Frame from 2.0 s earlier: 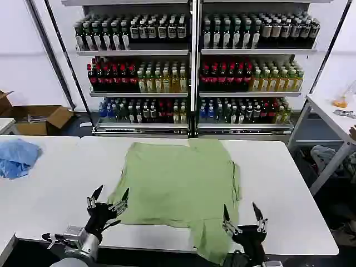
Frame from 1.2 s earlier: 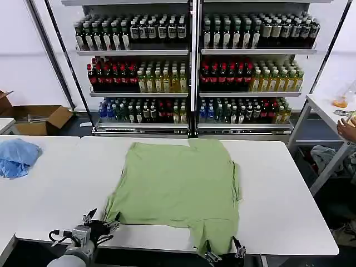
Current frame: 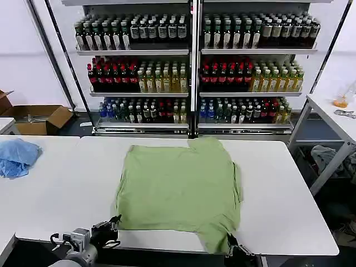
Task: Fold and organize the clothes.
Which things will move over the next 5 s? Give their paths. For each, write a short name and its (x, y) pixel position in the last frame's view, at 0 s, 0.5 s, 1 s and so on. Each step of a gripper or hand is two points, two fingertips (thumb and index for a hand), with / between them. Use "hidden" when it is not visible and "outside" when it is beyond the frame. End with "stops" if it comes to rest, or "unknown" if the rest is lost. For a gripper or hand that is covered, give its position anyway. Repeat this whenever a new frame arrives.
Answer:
light green shirt: (183, 192) (187, 184) (188, 177) (187, 175) (186, 175) (186, 175) (186, 175) (187, 180) (188, 191) (189, 199) (190, 201)
robot's left gripper: (123, 211)/(123, 212) (126, 197)/(127, 197) (130, 185)/(130, 186) (130, 185)/(133, 186) (122, 186)/(140, 188) (122, 190)/(140, 192) (131, 193)/(132, 193) (134, 197)/(134, 197) (131, 208)/(131, 208) (117, 206)/(136, 212) (114, 182)/(133, 186)
robot's right gripper: (236, 224)/(236, 224) (248, 206)/(248, 206) (241, 188)/(241, 188) (235, 180)/(235, 180) (222, 185)/(241, 181) (232, 192)/(251, 189) (239, 197)/(239, 197) (239, 202)/(239, 202) (245, 221)/(245, 221) (247, 221)/(270, 219) (247, 188)/(268, 187)

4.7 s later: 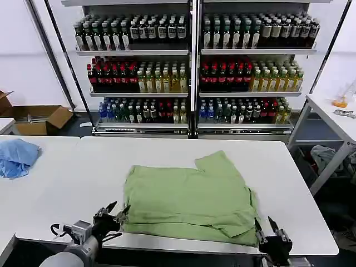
light green shirt: (190, 201) (190, 201) (190, 201) (189, 201) (189, 201) (187, 199) (187, 199) (187, 199) (187, 205) (186, 211) (186, 211)
human hand: outside outside outside outside (354, 175)/(351, 181) outside outside outside outside (351, 133)/(347, 136) (349, 132)/(345, 135)
robot's left gripper: (115, 198)/(134, 203) (118, 173)/(136, 176) (130, 160)/(147, 163) (133, 164)/(149, 167) (142, 169)/(142, 169) (141, 170)/(142, 170) (142, 167)/(143, 167) (142, 169)/(143, 169) (140, 178)/(141, 178) (138, 190)/(140, 191) (125, 185)/(143, 191)
robot's right gripper: (249, 209)/(273, 207) (241, 176)/(260, 175) (227, 158)/(245, 158) (219, 154)/(235, 154) (222, 160)/(222, 160) (220, 162)/(220, 162) (222, 154)/(222, 154) (228, 153)/(228, 153) (235, 169)/(235, 169) (228, 188)/(242, 187) (226, 194)/(245, 193)

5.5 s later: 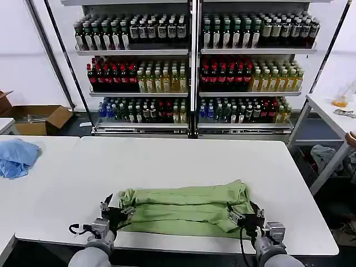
light green shirt: (186, 211) (186, 211) (180, 210) (139, 202) (146, 200) (159, 202) stops
robot's left gripper: (116, 194)/(135, 197) (126, 203)/(126, 203) (121, 201)/(122, 201) (79, 181)/(80, 181) (111, 169)/(112, 169) (157, 176)/(158, 176) (174, 188)/(187, 182) (147, 187)/(161, 182) (123, 190)/(139, 186) (132, 194)/(146, 191) (140, 195)/(141, 195)

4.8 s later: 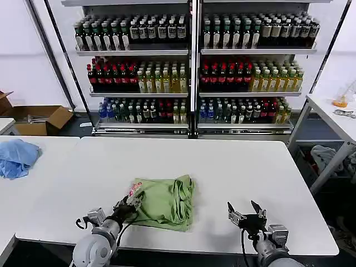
light green shirt: (160, 203) (161, 203) (118, 189) (132, 190) (147, 191) (161, 192) (164, 197) (167, 196) (177, 190) (187, 184) (195, 179)
robot's left gripper: (139, 195)/(140, 195) (139, 192)/(139, 192) (99, 165)/(99, 165) (105, 158)/(105, 158) (161, 186)/(162, 186) (185, 184)/(203, 190) (171, 176)/(190, 179) (126, 180)/(146, 180) (114, 185)/(135, 183) stops
robot's right gripper: (228, 200)/(248, 199) (229, 200)/(249, 200) (231, 199)/(251, 198) (231, 199)/(252, 198) (233, 199)/(254, 198) (231, 198)/(252, 197) (216, 196)/(235, 195) (192, 189)/(208, 191) (194, 182)/(194, 182) (203, 167)/(203, 167) (212, 153)/(227, 151)

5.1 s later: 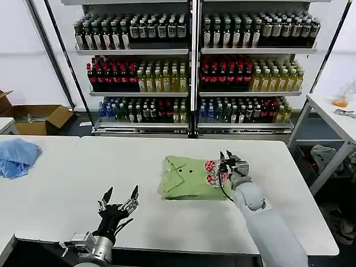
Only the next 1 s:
robot's left gripper: (116, 186)/(137, 185) (122, 184)/(143, 184) (126, 181)/(147, 182)
robot's right gripper: (215, 151)/(231, 149) (225, 157)/(244, 154) (242, 175)/(263, 173)

